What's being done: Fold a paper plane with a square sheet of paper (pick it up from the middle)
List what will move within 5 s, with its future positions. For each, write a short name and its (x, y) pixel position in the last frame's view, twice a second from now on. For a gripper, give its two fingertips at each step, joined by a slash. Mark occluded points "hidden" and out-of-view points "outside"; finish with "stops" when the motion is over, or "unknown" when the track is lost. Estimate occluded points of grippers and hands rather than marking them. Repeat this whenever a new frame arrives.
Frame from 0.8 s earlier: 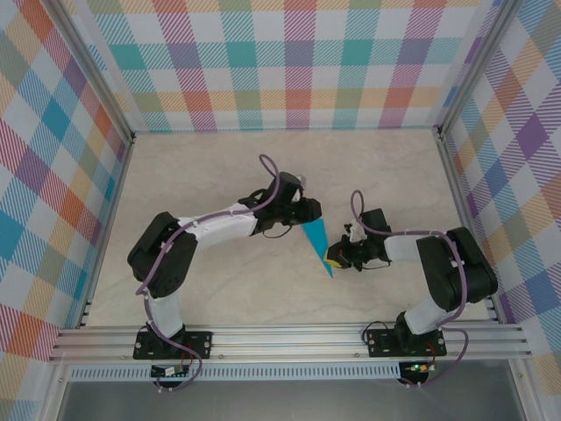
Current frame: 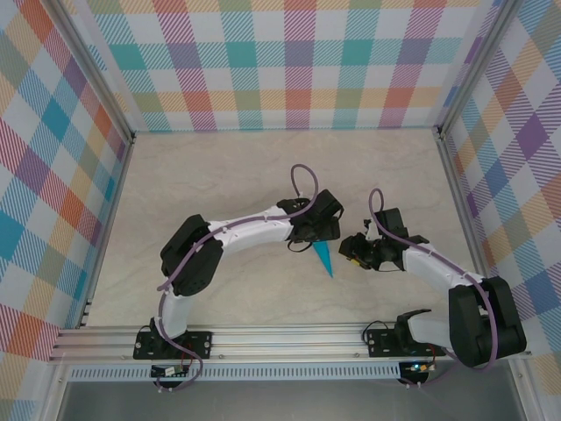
blue paper plane: (316, 239) (316, 242) (316, 244) (315, 245) (314, 245) (313, 245) (313, 245) (312, 244) (313, 243) (312, 239) (321, 215)
robot's left gripper: (308, 234)/(332, 231) (297, 243)/(315, 242) (294, 246)/(305, 245) (293, 247)/(303, 246) (292, 248)/(301, 248) (291, 249)/(300, 249) (292, 249)/(300, 249) (292, 248)/(301, 247) (291, 248)/(300, 247) (282, 242)/(292, 240) (255, 242)/(267, 238)
robot's right gripper: (339, 251)/(347, 257) (335, 253)/(343, 258) (325, 251)/(333, 256) (318, 252)/(326, 257) (315, 251)/(324, 257) (318, 248)/(328, 254) (312, 248)/(322, 254) (309, 257)/(318, 261) (312, 259)/(317, 260) (314, 257)/(314, 257) (326, 227)/(326, 227)

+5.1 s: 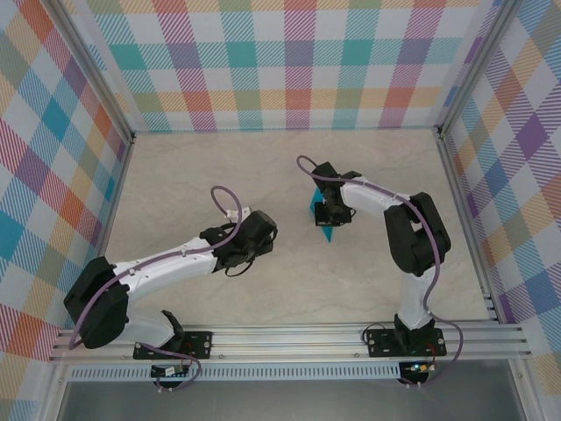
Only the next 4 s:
robot's left gripper: (253, 242)/(264, 238) (248, 243)/(260, 238) (248, 243)/(260, 238) (235, 239)/(257, 231) (181, 231)/(214, 221) (154, 233)/(186, 221) (170, 223)/(201, 218) (173, 212)/(202, 208) (173, 212)/(202, 208)
robot's right gripper: (327, 224)/(327, 224) (325, 226)/(329, 226) (322, 215)/(336, 215) (350, 193)/(377, 193) (388, 214)/(420, 220) (376, 207)/(406, 211) (370, 204)/(399, 205) stops

